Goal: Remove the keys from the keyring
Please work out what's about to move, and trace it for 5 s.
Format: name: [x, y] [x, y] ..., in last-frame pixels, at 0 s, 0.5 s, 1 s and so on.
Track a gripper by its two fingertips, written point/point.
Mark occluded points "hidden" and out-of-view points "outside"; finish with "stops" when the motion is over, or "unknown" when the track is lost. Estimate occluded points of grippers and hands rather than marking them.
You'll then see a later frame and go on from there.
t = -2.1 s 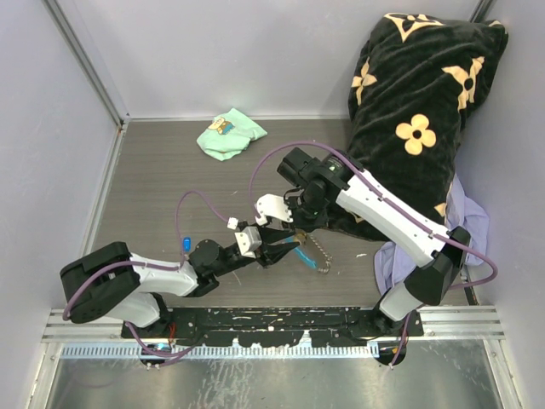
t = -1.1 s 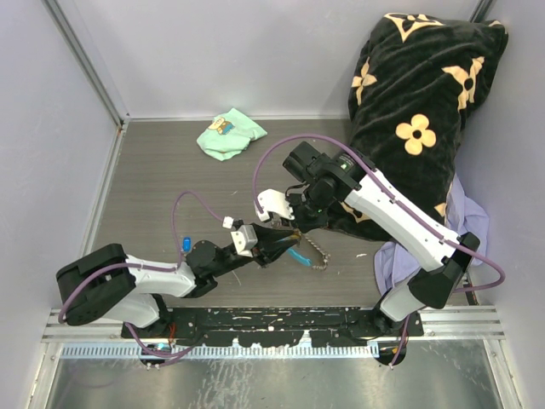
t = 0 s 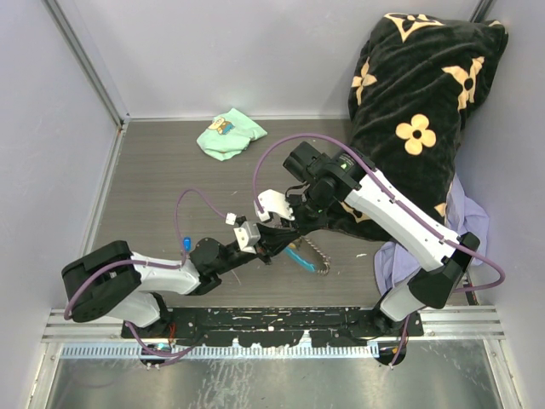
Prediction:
large keyring with blue handle and keys: [305, 252] [299, 251] [290, 248] [290, 249] [289, 251] [289, 251] [289, 251] [290, 251] [289, 252] [287, 253] [285, 255]
robot's left gripper: [299, 232]/[300, 233] [294, 234]/[295, 235] [287, 232]/[287, 233] [284, 233]/[284, 234] [285, 235]/[285, 236] [284, 236]/[284, 237] [284, 237]/[285, 238] [284, 237]/[285, 238] [284, 237]/[284, 238] [284, 237]/[284, 238] [283, 232]/[283, 233]
robot's right gripper: [302, 233]/[302, 233] [302, 234]/[300, 226] [303, 229]/[303, 228] [294, 240]/[294, 239] [294, 237]/[293, 234] [297, 232]/[297, 232] [291, 240]/[291, 240] [290, 239]/[288, 235] [292, 239]/[290, 232] [291, 242]/[288, 234] [287, 237]/[287, 237]

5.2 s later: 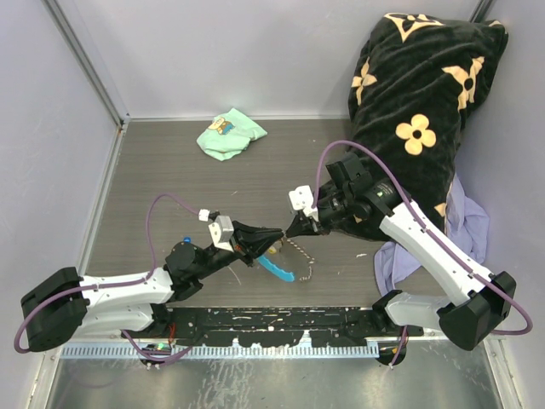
large keyring with blue handle and keys: [284, 256] [287, 252] [287, 253] [290, 254] [304, 250] [305, 250] [302, 250] [301, 248] [304, 248] [302, 243] [293, 243]
robot's left gripper: [282, 230]/[282, 231] [282, 230]/[283, 231] [283, 231]/[283, 232] [273, 229]/[278, 239] [268, 238]/[274, 252] [291, 233]/[296, 243] [294, 224]/[298, 233] [297, 224]/[300, 230] [300, 225]/[302, 229] [300, 226]/[301, 228] [287, 225]/[288, 226]
robot's right gripper: [287, 235]/[286, 234] [287, 237]/[286, 233] [285, 234]/[285, 234] [288, 234]/[288, 234] [304, 231]/[304, 231] [305, 228]/[305, 228] [304, 226]/[304, 226] [303, 226]/[303, 226] [303, 226]/[303, 226] [305, 227]/[302, 219] [314, 223]/[312, 208]

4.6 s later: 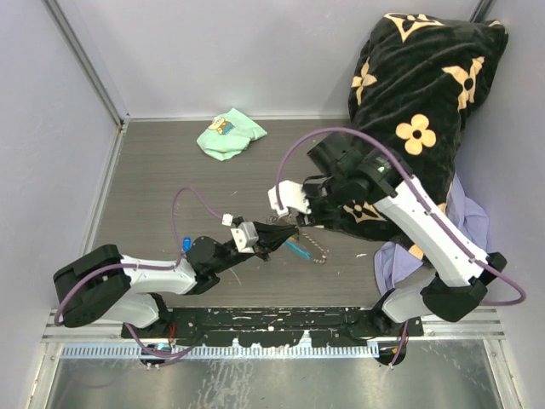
large keyring with blue handle and keys: [301, 241] [291, 244] [281, 246] [284, 248] [285, 252] [286, 252] [286, 254] [285, 256] [289, 257] [293, 259] [294, 259]
robot's left gripper: [297, 226]/[298, 227] [284, 226]/[285, 227] [279, 230]/[279, 231] [279, 230]/[280, 231] [281, 231]/[281, 232] [281, 231]/[282, 233] [281, 231]/[281, 232] [275, 229]/[278, 237] [265, 230]/[272, 248] [284, 233]/[288, 245] [289, 237]/[292, 248]
robot's right gripper: [310, 224]/[307, 210] [308, 223]/[305, 211] [290, 222]/[287, 213] [289, 232]/[285, 225] [285, 234]/[284, 232] [286, 238]/[283, 233] [283, 235]/[283, 234] [285, 234]/[285, 234] [291, 231]/[291, 231] [300, 241]/[300, 241] [299, 241]/[299, 241]

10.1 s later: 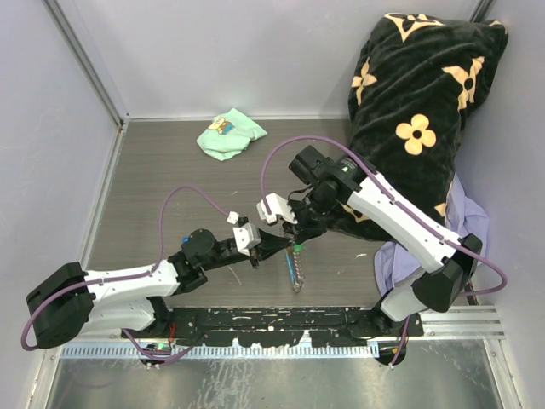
large keyring with blue handle and keys: [294, 262] [292, 259] [290, 257] [290, 256] [289, 256] [288, 257] [287, 258] [284, 256] stops
robot's left gripper: [291, 241]/[291, 242] [289, 242]/[289, 243] [288, 242]/[288, 243] [286, 239]/[287, 241] [286, 239]/[287, 240] [286, 237]/[286, 238] [284, 231]/[285, 232] [282, 228]/[283, 229] [282, 227]/[282, 228] [278, 229]/[279, 230] [280, 232]/[280, 233]
robot's right gripper: [298, 242]/[297, 239] [303, 243]/[299, 230] [294, 234]/[292, 228] [294, 240]/[292, 234] [294, 240]/[292, 235] [291, 238]/[291, 238] [289, 237]/[289, 237] [286, 235]/[286, 235] [283, 238]/[282, 233] [285, 245]/[283, 236] [283, 242]/[281, 232]

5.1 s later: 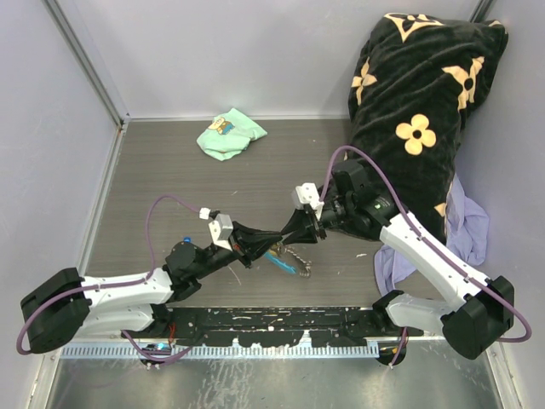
large keyring with blue handle and keys: [284, 255] [283, 257] [280, 262] [285, 260] [295, 255] [295, 261] [295, 264] [295, 265] [295, 266] [296, 265] [291, 260]
robot's left gripper: [280, 233]/[281, 234] [281, 234]/[282, 235] [282, 234]/[282, 235] [264, 226]/[271, 243] [263, 238]/[271, 253] [283, 238]/[287, 250] [292, 239]/[294, 246] [293, 242]/[295, 247] [294, 246]/[295, 249] [295, 248]/[296, 249] [291, 246]/[291, 247]
robot's right gripper: [282, 242]/[280, 234] [282, 241]/[281, 238] [281, 240]/[281, 240] [289, 237]/[289, 237] [297, 237]/[297, 237] [298, 243]/[298, 243] [297, 244]/[297, 244] [297, 244]/[297, 244] [298, 245]/[298, 245] [299, 246]/[298, 245] [303, 245]/[298, 233]

